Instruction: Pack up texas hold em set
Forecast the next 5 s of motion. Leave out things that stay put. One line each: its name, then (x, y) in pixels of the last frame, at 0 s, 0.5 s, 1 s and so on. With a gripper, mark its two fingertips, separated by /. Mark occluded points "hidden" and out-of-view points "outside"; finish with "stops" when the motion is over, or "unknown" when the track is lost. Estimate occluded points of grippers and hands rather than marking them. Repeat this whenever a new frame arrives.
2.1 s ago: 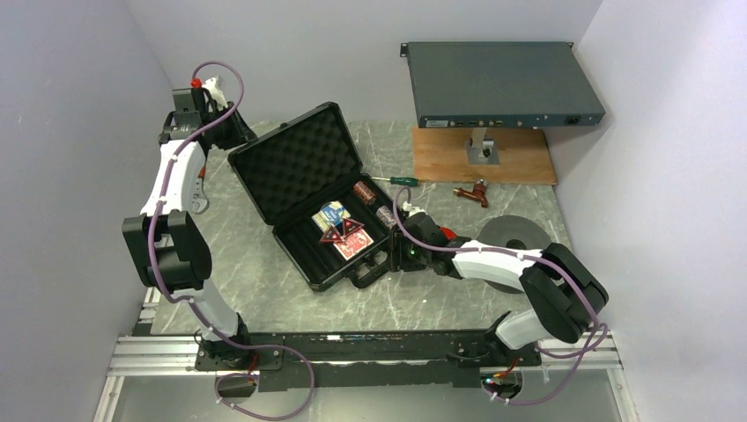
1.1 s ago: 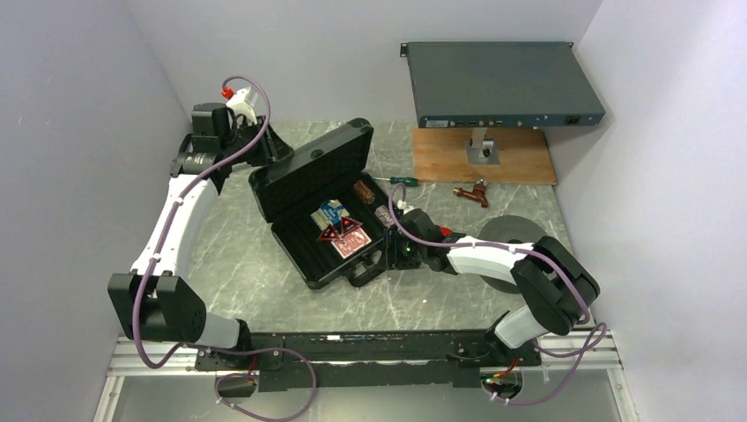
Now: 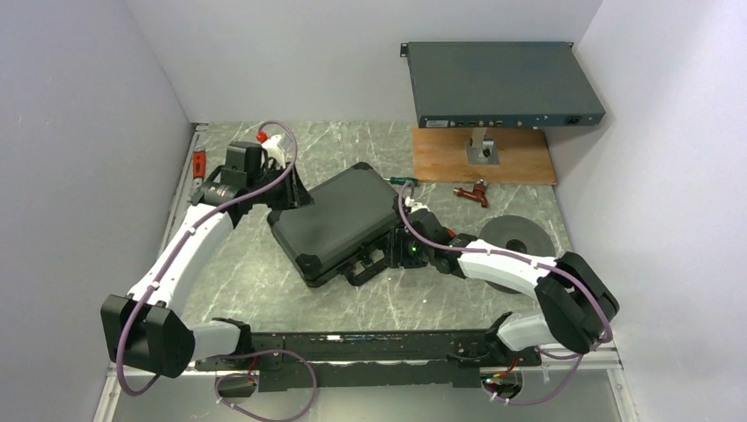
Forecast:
robot's left gripper: (306, 201)/(314, 201) (314, 218)/(326, 220) (321, 240)/(328, 242) (324, 245)/(327, 246) (327, 242)/(329, 242) (337, 241)/(339, 241) (345, 242)/(345, 242) (344, 245)/(344, 245) (339, 249)/(339, 249) stops
robot's right gripper: (385, 260)/(400, 260) (386, 262)/(409, 260) (385, 266)/(411, 263) (387, 271)/(410, 268) (387, 274)/(407, 271) (387, 275)/(406, 272) (387, 274)/(404, 273) (385, 275)/(393, 275) (380, 275)/(384, 275) (378, 275)/(379, 275) (376, 275)/(376, 275)

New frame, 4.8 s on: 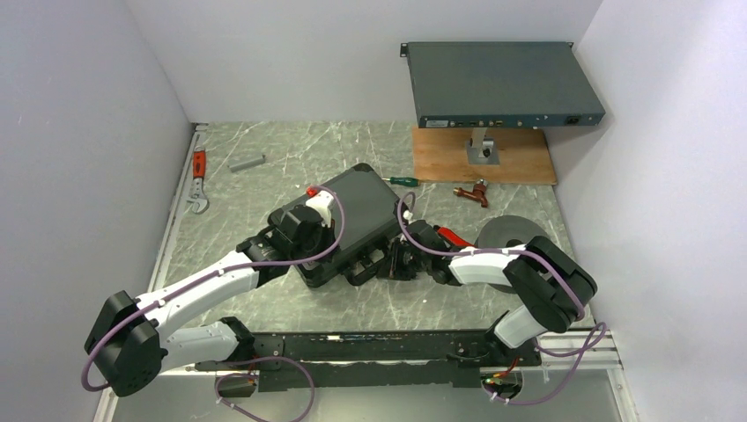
robot's right gripper: (377, 275)/(378, 275) (374, 275)/(375, 275) (368, 264)/(369, 265) (363, 259)/(363, 259) (363, 258)/(364, 258) (363, 260)/(364, 260) (363, 261)/(363, 261) (366, 262)/(366, 262) (367, 261)/(367, 261) (367, 246)/(367, 246) (368, 238)/(368, 238)

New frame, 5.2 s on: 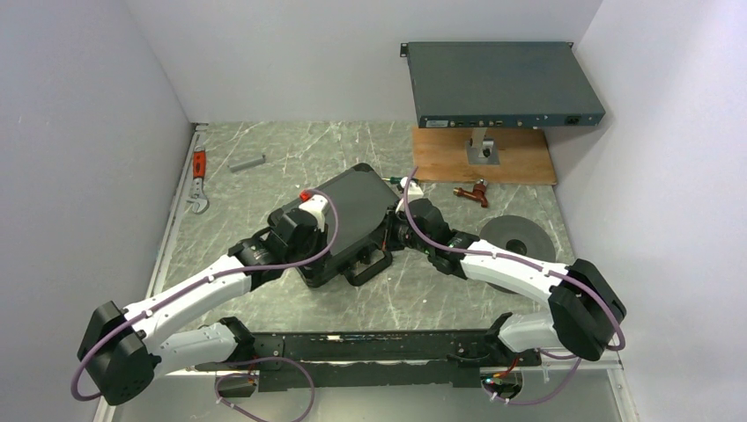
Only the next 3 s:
robot's left gripper: (329, 254)/(329, 254) (320, 259)/(326, 260) (307, 255)/(322, 259) (286, 222)/(307, 229) (244, 204)/(284, 215) (209, 198)/(254, 201) (218, 202)/(259, 205)
robot's right gripper: (370, 235)/(370, 235) (370, 235)/(371, 235) (371, 231)/(376, 231) (368, 217)/(390, 212) (375, 198)/(407, 190) (405, 183)/(439, 181) (433, 179)/(471, 178)

